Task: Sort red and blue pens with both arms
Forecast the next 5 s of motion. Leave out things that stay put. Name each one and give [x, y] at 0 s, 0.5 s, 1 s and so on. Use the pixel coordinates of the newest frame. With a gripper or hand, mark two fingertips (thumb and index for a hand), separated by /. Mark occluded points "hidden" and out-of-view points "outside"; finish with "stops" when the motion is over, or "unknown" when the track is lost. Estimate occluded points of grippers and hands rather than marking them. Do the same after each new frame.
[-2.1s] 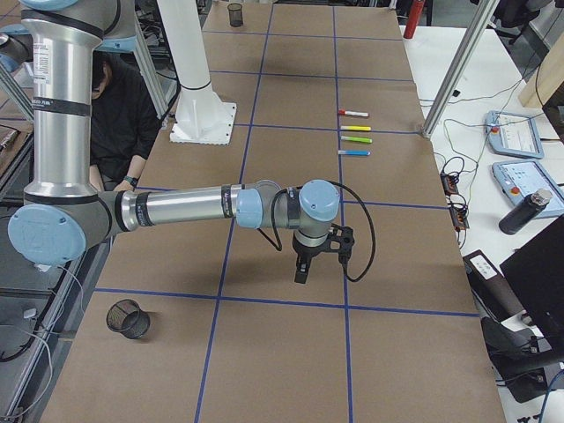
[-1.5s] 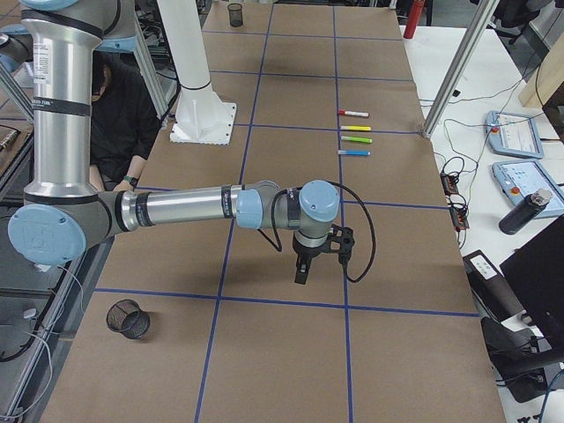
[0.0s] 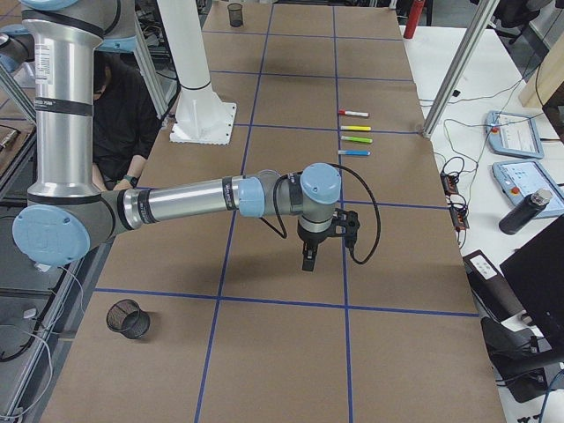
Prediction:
robot's left gripper: outside/[318, 3] outside/[325, 1] [341, 4]/[337, 12] [349, 34]/[345, 42] [353, 64]/[349, 73] [354, 88]/[352, 99] [354, 99]/[353, 110] [348, 108]/[347, 118] [347, 111]/[346, 119] stops
robot's right gripper: [311, 238]/[308, 267] [319, 228]/[318, 256] [337, 209]/[339, 237] [352, 191]/[355, 216] [371, 174]/[373, 196] [368, 161]/[369, 181] stops

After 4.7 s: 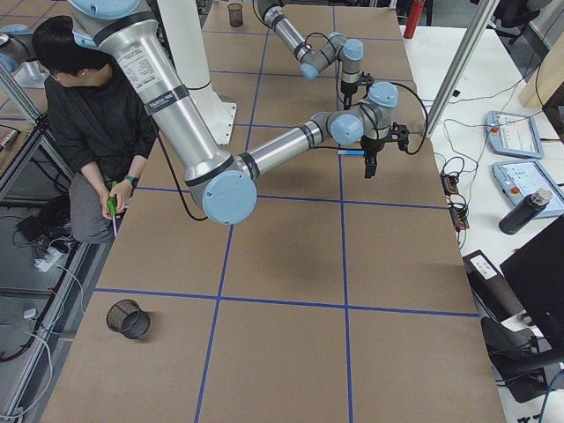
white pen with red cap: hidden hidden hidden hidden hidden [364, 90] [363, 74] [362, 59] stops
robot's left gripper: [346, 112]/[345, 119] [346, 113]/[345, 119] [345, 114]/[344, 119] [345, 115]/[345, 117] [352, 105]/[352, 107] [356, 90]/[357, 92] [352, 66]/[353, 67] [353, 59]/[353, 61] stops
robot's right gripper: [366, 158]/[368, 177] [366, 158]/[367, 178] [366, 159]/[367, 178] [366, 159]/[367, 178] [366, 157]/[368, 177] [364, 150]/[364, 169] [363, 140]/[364, 156] [356, 137]/[358, 152] [350, 139]/[352, 153] [348, 145]/[350, 158] [348, 150]/[349, 157]

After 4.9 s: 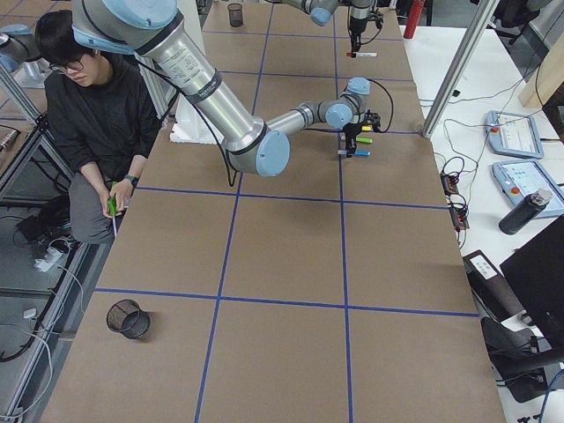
blue pen: [354, 152] [354, 152] [354, 152] [354, 152] [355, 152] [359, 149] [363, 146] [362, 182] [354, 220] [338, 255] [286, 280]
white pen with red cap: [361, 55] [361, 55] [361, 55] [361, 55] [361, 54] [360, 53] [359, 51] [360, 35] [357, 19] [352, 4] [348, 2]
robot's left gripper: [352, 58]/[353, 60] [352, 58]/[353, 60] [352, 58]/[353, 60] [352, 58]/[352, 60] [352, 58]/[352, 60] [352, 58]/[352, 60] [350, 55]/[350, 57] [350, 42]/[350, 44] [350, 18]/[349, 20] [342, 5]/[341, 7] [337, 2]/[336, 4]
robot's right gripper: [348, 150]/[349, 157] [347, 149]/[349, 157] [347, 149]/[348, 156] [347, 150]/[348, 157] [346, 151]/[347, 157] [349, 150]/[349, 152] [355, 147]/[356, 149] [354, 181]/[356, 184] [349, 223]/[351, 226] [316, 264]/[317, 268] [245, 283]/[245, 289]

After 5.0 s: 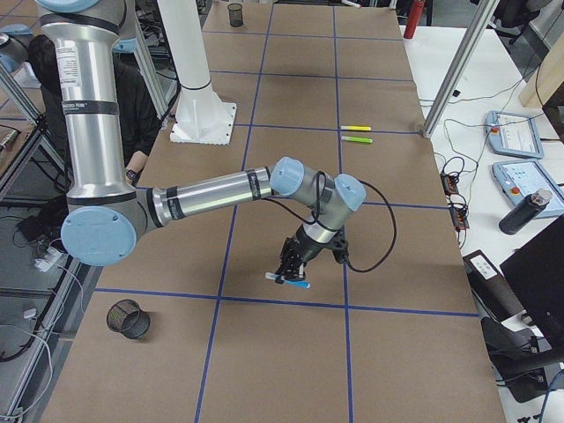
blue pen: [287, 280] [218, 281] [149, 282] [111, 285] [103, 289] hidden hidden hidden [124, 321] stops
hand on the right: outside outside [93, 129]/[86, 125] [95, 124]/[83, 122] [97, 115]/[76, 117] [103, 117]/[88, 123] [105, 120]/[96, 127] [104, 121]/[94, 128] [103, 121]/[92, 128] [104, 120]/[95, 127] [108, 119]/[99, 126]
robot's left gripper: [337, 2]/[336, 4] outside/[333, 1] outside outside outside outside outside outside outside outside outside
robot's right gripper: [246, 283]/[246, 288] [174, 294]/[173, 301] [129, 281]/[126, 287] [109, 281]/[104, 287] [101, 285]/[97, 290] [105, 286]/[99, 292] [121, 287]/[101, 311] [164, 302]/[144, 333] [245, 291]/[230, 321] [300, 268]/[290, 298] [312, 258]/[305, 288]

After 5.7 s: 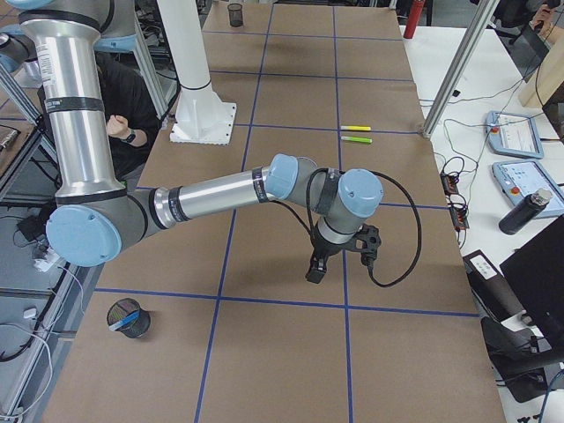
white pen with red cap: hidden hidden [234, 3] [234, 5] [235, 11] stops
hand on the right: [112, 116]/[106, 123] [110, 115]/[105, 113] [108, 114]/[105, 104] [107, 121]/[105, 112] [108, 136]/[106, 138] [110, 151]/[108, 160] [113, 165]/[112, 176] [117, 179]/[116, 192] [117, 187]/[118, 200] stops
robot's left gripper: outside outside outside [227, 0]/[230, 1] outside outside outside outside outside outside outside
robot's right gripper: [316, 246]/[310, 276] [316, 242]/[310, 273] [316, 236]/[310, 267] [316, 236]/[310, 266] [316, 235]/[310, 266] [320, 230]/[313, 260] [321, 230]/[313, 259] [328, 227]/[323, 257] [331, 234]/[329, 264] [327, 258]/[323, 289] [312, 271]/[306, 302]

